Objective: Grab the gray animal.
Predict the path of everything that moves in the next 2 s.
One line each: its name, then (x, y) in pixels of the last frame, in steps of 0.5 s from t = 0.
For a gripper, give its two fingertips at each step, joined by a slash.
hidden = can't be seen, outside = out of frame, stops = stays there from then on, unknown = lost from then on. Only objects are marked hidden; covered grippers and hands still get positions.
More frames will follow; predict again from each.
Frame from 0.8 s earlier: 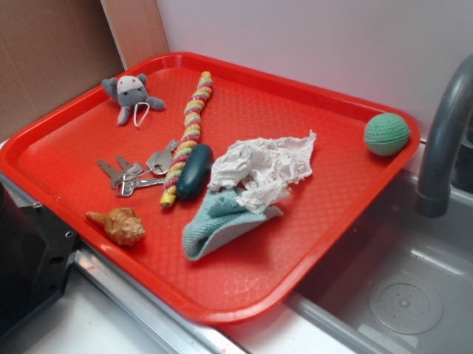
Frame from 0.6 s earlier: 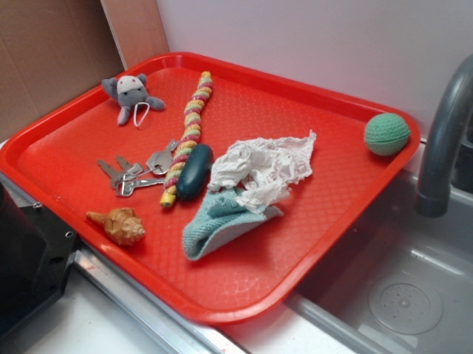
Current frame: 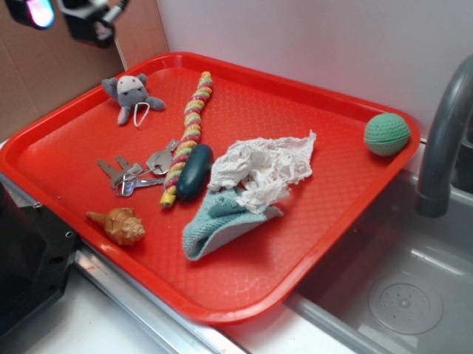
gray plush animal: (132, 95) (132, 95) (132, 95) (122, 71) (112, 47)
robot's right gripper: (53, 32)/(103, 44) (97, 75)/(148, 72) (116, 83)/(161, 74) (122, 92)/(156, 87) (114, 67)/(144, 68)

